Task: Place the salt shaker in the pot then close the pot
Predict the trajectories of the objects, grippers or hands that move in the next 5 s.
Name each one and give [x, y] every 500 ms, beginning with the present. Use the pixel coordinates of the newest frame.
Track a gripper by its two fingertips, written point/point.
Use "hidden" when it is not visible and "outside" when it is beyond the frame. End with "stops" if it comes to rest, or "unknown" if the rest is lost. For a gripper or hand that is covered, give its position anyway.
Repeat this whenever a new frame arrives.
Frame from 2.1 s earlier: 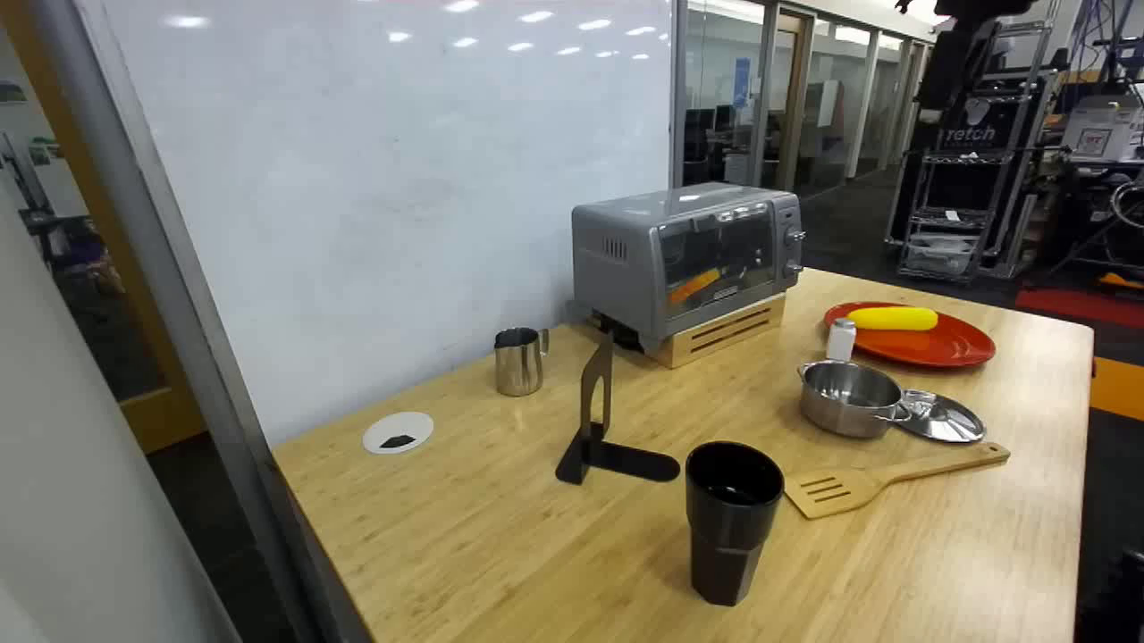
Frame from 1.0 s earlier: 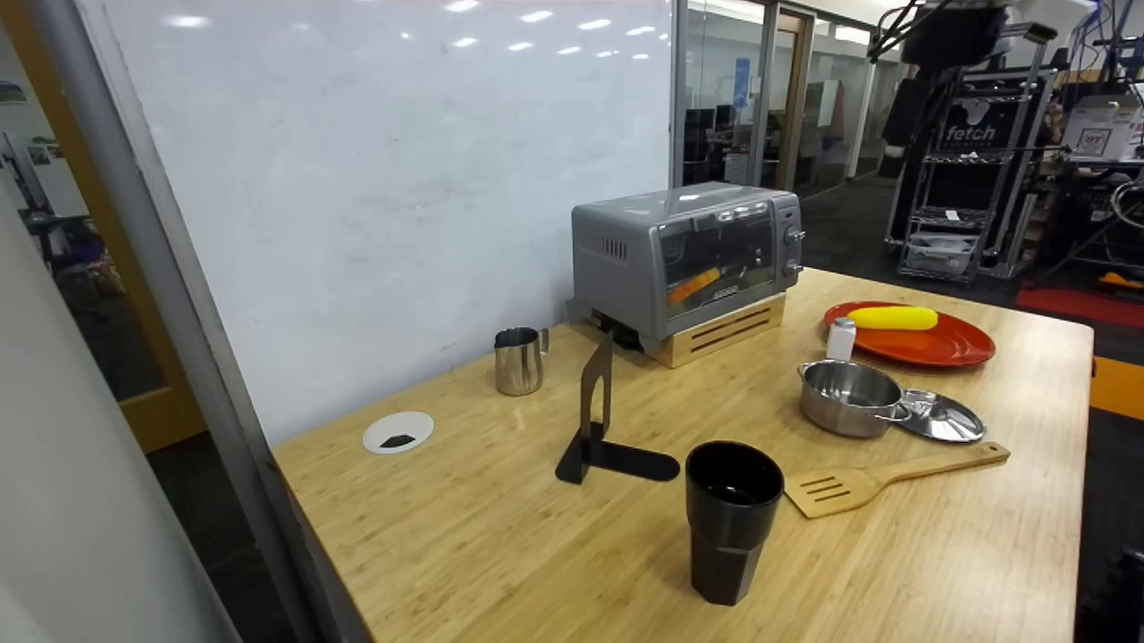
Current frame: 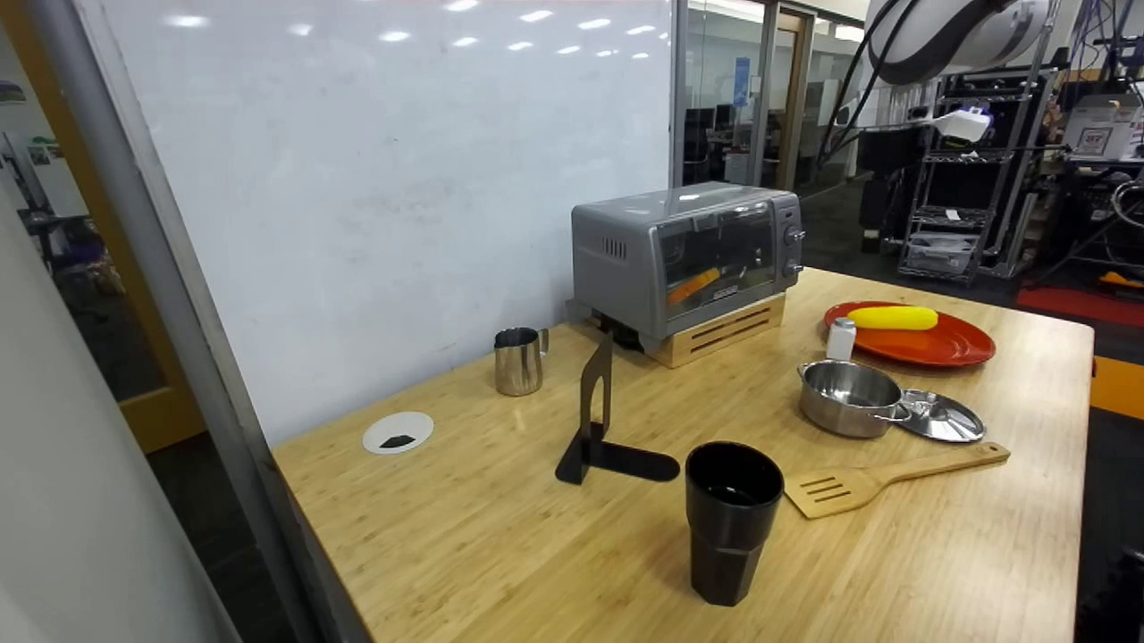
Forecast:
gripper: [882, 237]/[873, 253] [879, 236]/[869, 252] [877, 255]/[869, 270] [864, 276]/[861, 293] [859, 301]/[861, 319] [849, 310]/[851, 331] [844, 316]/[846, 339] [843, 321]/[844, 340] [844, 326]/[844, 335] [842, 314]/[842, 323] [831, 289]/[831, 299]

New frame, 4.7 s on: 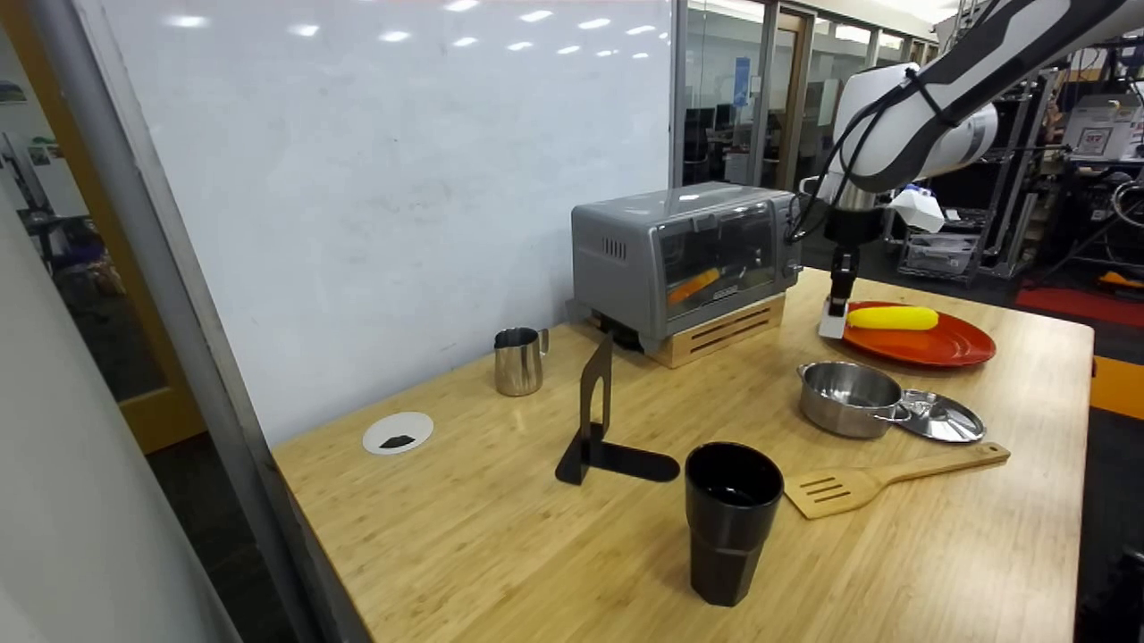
white salt shaker: [833, 318] [846, 326] [859, 333] [870, 346] [872, 370] [860, 371] [852, 371] [843, 378] [838, 385] stops
gripper: [837, 304]/[837, 314] [832, 279]/[834, 289] [847, 294]/[854, 304] [867, 331]/[877, 342] [868, 358]/[879, 371] [852, 355]/[864, 369] [843, 356]/[855, 371] [830, 366]/[845, 382] [829, 374]/[845, 389] [818, 366]/[851, 399] [813, 347]/[850, 386]

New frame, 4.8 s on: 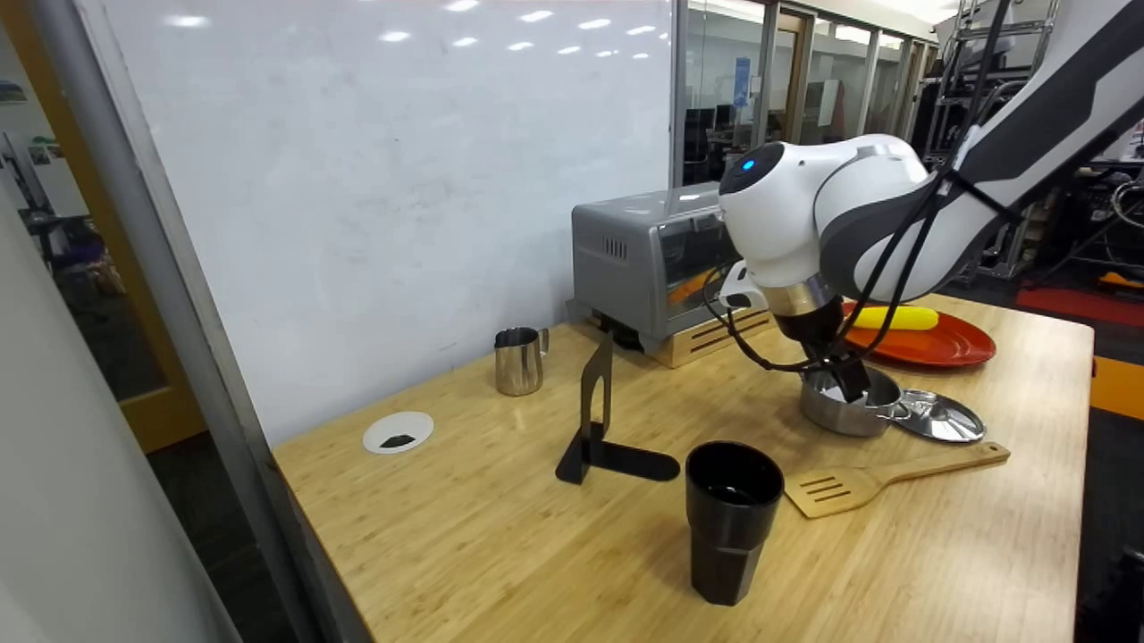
gripper: [813, 357]/[852, 397] [817, 317]/[848, 356] [861, 246]/[882, 275] [915, 236]/[951, 257] [931, 273]/[990, 289] [938, 289]/[1001, 304] [938, 289]/[1001, 304] [924, 297]/[989, 311] [903, 319]/[967, 337] [901, 344]/[964, 368] [902, 354]/[965, 380]

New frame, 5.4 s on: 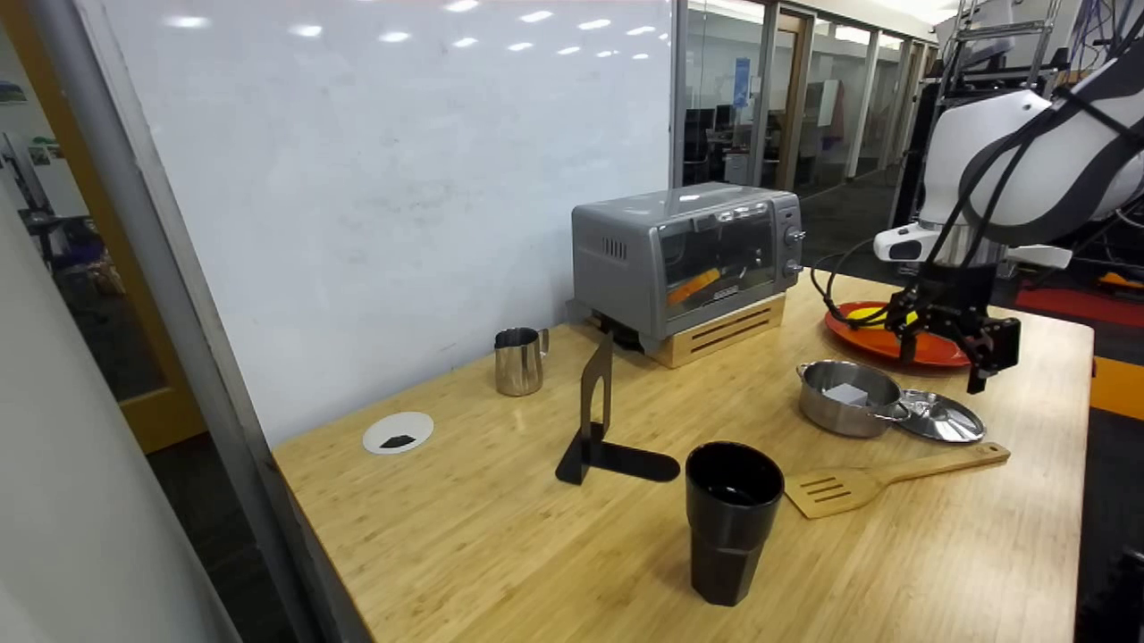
gripper: [908, 362]/[973, 388] [908, 362]/[973, 388] [908, 362]/[973, 388] [908, 362]/[973, 388] [908, 362]/[973, 388] [908, 362]/[973, 388] [907, 361]/[972, 387] [907, 360]/[971, 386] [908, 371]/[973, 398] [907, 382]/[974, 410] [910, 395]/[975, 424]

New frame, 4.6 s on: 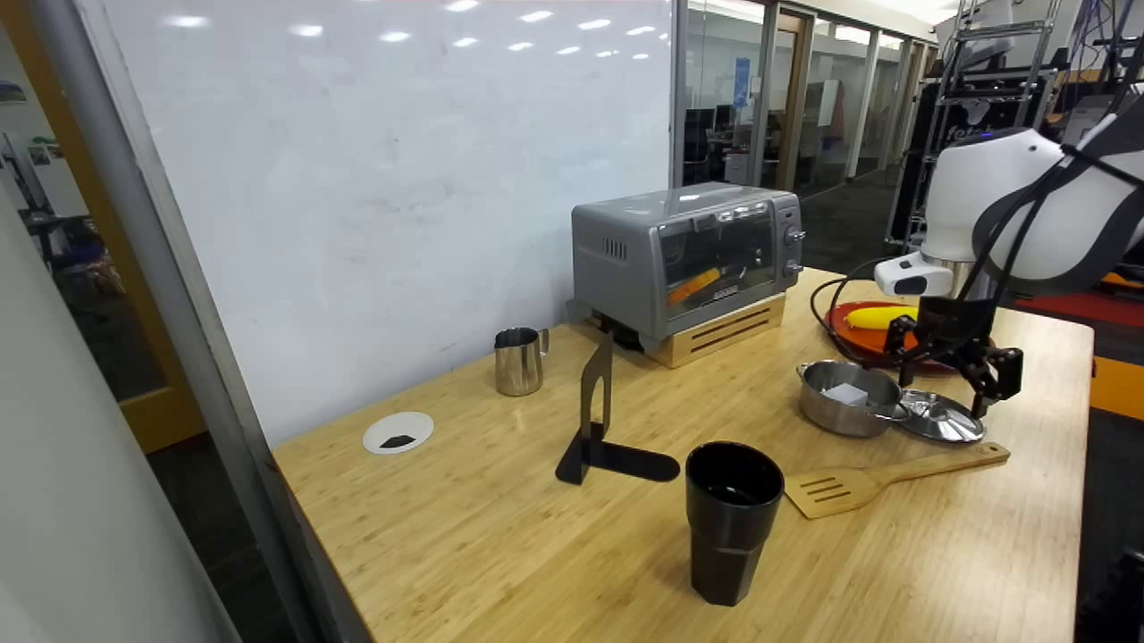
steel pot lid: [937, 416] [939, 417] [940, 417] [940, 413] [934, 381] [927, 350] [907, 345] [876, 345] [853, 354] [846, 366] [849, 371]
gripper: [907, 385]/[975, 413] [913, 399]/[971, 426] [925, 407]/[947, 417] [935, 411]/[937, 412] [931, 377]/[933, 378] [928, 338]/[930, 339] [905, 340]/[907, 341] [872, 340]/[875, 341] [849, 350]/[851, 350] [842, 362]/[844, 362] [846, 367]/[848, 368]

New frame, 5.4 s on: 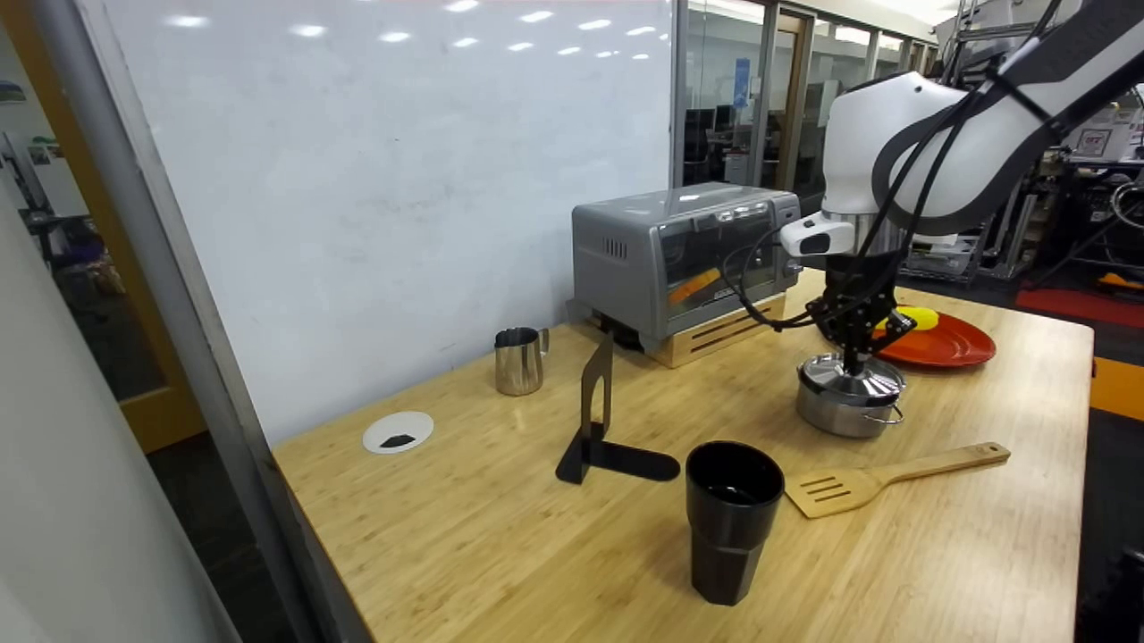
gripper: [851, 370]/[853, 371] [857, 378]/[859, 379] [853, 379]/[855, 380] [850, 379]/[852, 380] [848, 377]/[851, 377] [851, 376]/[853, 376] [851, 376]/[853, 377] [845, 376]/[859, 381] [828, 367]/[877, 383] [822, 329]/[889, 352] [851, 288]/[919, 311]

